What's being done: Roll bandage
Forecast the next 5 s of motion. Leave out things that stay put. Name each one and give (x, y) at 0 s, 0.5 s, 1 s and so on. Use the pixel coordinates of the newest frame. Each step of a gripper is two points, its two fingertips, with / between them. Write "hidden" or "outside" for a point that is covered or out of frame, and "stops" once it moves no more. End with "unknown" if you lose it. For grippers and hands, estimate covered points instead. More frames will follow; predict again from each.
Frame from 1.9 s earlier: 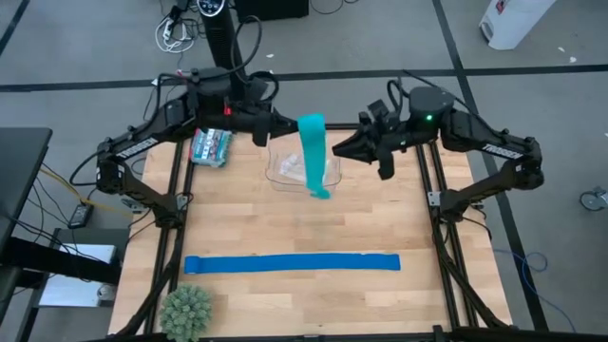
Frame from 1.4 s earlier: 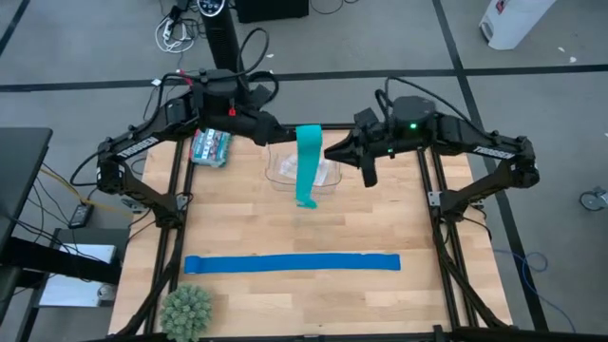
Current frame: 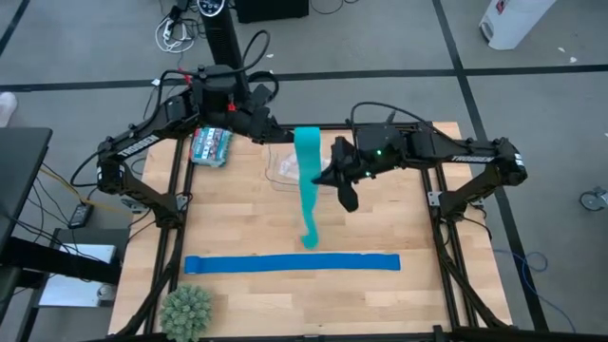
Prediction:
teal bandage: (308, 176) (310, 174) (314, 175) (322, 179) (326, 182) (324, 185) (330, 180) (347, 179) (338, 180) (313, 181) (307, 177)
robot's left gripper: (299, 140)/(299, 140) (299, 139)/(299, 139) (305, 148)/(305, 149) (320, 159)/(320, 159) (318, 160)/(318, 161) (317, 161)/(317, 161) (317, 155)/(318, 156) (293, 122)/(291, 125) (274, 125)/(275, 132) (285, 136)/(286, 145) (291, 137)/(292, 146)
robot's right gripper: (313, 182)/(313, 182) (325, 197)/(325, 192) (340, 142)/(340, 135) (350, 149)/(349, 141) (339, 160)/(338, 147) (331, 157)/(330, 142) (325, 160)/(325, 159) (350, 157)/(350, 157) (338, 164)/(338, 164) (311, 164)/(311, 164) (302, 151)/(302, 151)

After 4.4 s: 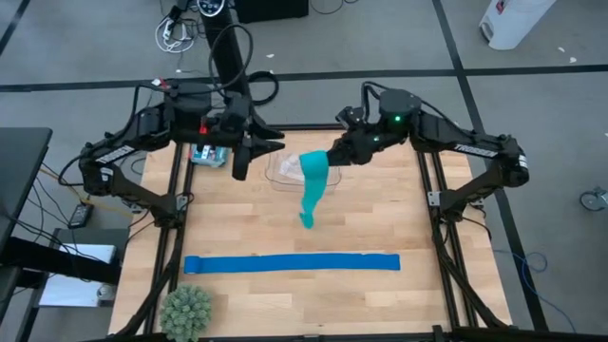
teal bandage: (314, 181) (308, 178) (298, 167) (298, 167) (295, 162) (297, 159) (300, 162) (304, 157) (306, 161) (305, 153) (305, 150)
robot's left gripper: (284, 136)/(285, 145) (289, 136)/(290, 145) (293, 137)/(294, 145) (295, 138)/(295, 139) (290, 131)/(290, 132) (291, 132)/(291, 133) (296, 132)/(296, 132) (298, 130)/(299, 130) (298, 123)/(298, 123) (299, 119)/(299, 119) (299, 123)/(299, 124)
robot's right gripper: (314, 164)/(314, 164) (306, 151)/(306, 151) (296, 146)/(296, 146) (297, 144)/(296, 144) (321, 139)/(319, 137) (317, 146)/(316, 141) (316, 157)/(315, 151) (302, 174)/(302, 174) (303, 178)/(302, 178) (295, 171)/(295, 171) (310, 171)/(309, 166)

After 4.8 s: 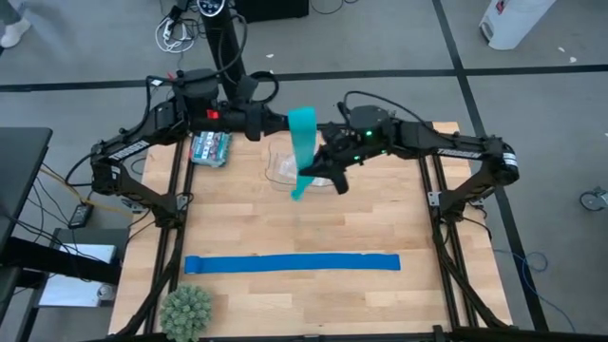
teal bandage: (303, 144) (308, 160) (305, 161) (307, 163) (315, 162) (319, 163) (319, 159) (321, 155) (321, 148) (320, 139) (320, 139)
robot's left gripper: (299, 121)/(299, 121) (298, 125)/(298, 125) (297, 135)/(297, 135) (305, 139)/(305, 139) (311, 132)/(311, 132) (315, 138)/(315, 138) (315, 126)/(315, 130) (304, 101)/(304, 111) (286, 128)/(287, 139) (307, 141)/(310, 151) (308, 140)/(311, 150)
robot's right gripper: (299, 175)/(299, 172) (325, 159)/(322, 152) (320, 138)/(320, 129) (320, 133)/(320, 123) (321, 135)/(320, 125) (319, 133)/(319, 129) (320, 133)/(320, 133) (325, 134)/(325, 134) (328, 113)/(328, 113) (323, 111)/(323, 111) (323, 115)/(323, 115)

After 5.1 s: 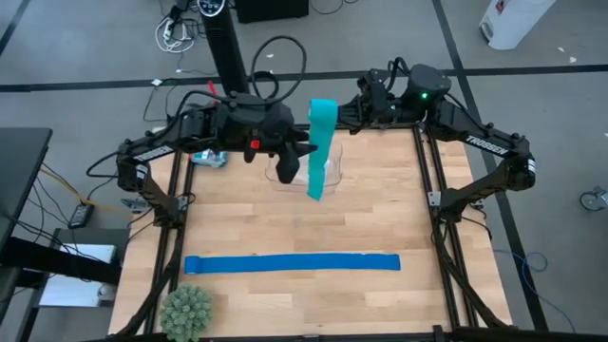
teal bandage: (320, 141) (319, 146) (318, 149) (318, 146) (318, 161) (325, 157) (322, 163) (323, 165) (322, 164) (323, 168) (320, 170)
robot's left gripper: (312, 138)/(316, 147) (316, 159)/(316, 160) (314, 168)/(314, 168) (316, 167)/(316, 168) (308, 162)/(309, 173) (302, 135)/(306, 147) (308, 131)/(312, 143) (309, 122)/(315, 134) (316, 129)/(321, 141) (322, 137)/(322, 139) (319, 138)/(319, 139)
robot's right gripper: (323, 115)/(323, 115) (322, 112)/(322, 112) (324, 108)/(324, 108) (321, 120)/(321, 120) (323, 126)/(323, 126) (325, 139)/(325, 139) (325, 142)/(325, 142) (324, 143)/(324, 143) (325, 144)/(325, 144) (324, 143)/(324, 143) (340, 133)/(338, 132)

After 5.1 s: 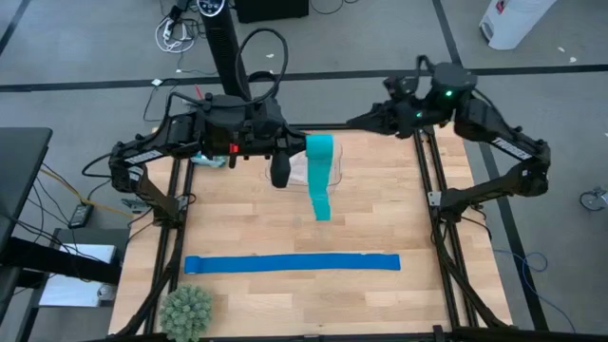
teal bandage: (319, 170) (315, 154) (318, 146) (318, 142) (318, 138) (317, 135) (316, 137) (316, 147) (316, 157) (314, 161) (313, 164)
robot's left gripper: (316, 138)/(316, 140) (312, 118)/(313, 119) (314, 114)/(314, 114) (314, 110)/(314, 110) (310, 96)/(310, 96) (312, 100)/(313, 101) (314, 117)/(314, 118) (314, 129)/(315, 129) (314, 131)/(314, 132) (318, 135)/(319, 135) (317, 138)/(318, 138)
robot's right gripper: (348, 126)/(346, 125) (345, 144)/(344, 139) (332, 147)/(332, 141) (318, 159)/(318, 158) (323, 180)/(323, 180) (315, 146)/(315, 146) (334, 151)/(334, 145) (333, 132)/(333, 122) (332, 134)/(332, 122) (326, 137)/(326, 125) (322, 138)/(322, 135)

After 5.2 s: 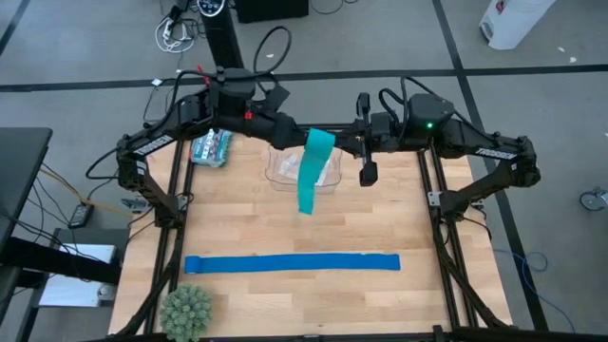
teal bandage: (313, 165) (328, 162) (341, 163) (337, 160) (337, 156) (336, 152) (338, 151) (340, 162) (336, 185) (327, 189) (322, 189)
robot's left gripper: (317, 138)/(319, 139) (322, 120)/(323, 126) (324, 137)/(324, 146) (324, 150)/(327, 159) (326, 143)/(330, 153) (332, 164)/(333, 164) (324, 175)/(324, 175) (331, 174)/(331, 175) (312, 170)/(314, 181) (308, 166)/(311, 177) (310, 161)/(313, 171)
robot's right gripper: (322, 143)/(322, 143) (340, 145)/(340, 145) (349, 143)/(349, 143) (342, 129)/(342, 129) (343, 124)/(343, 124) (343, 119)/(343, 119) (354, 103)/(354, 103) (351, 133)/(351, 133) (340, 166)/(340, 166) (330, 174)/(330, 174) (323, 176)/(323, 176)

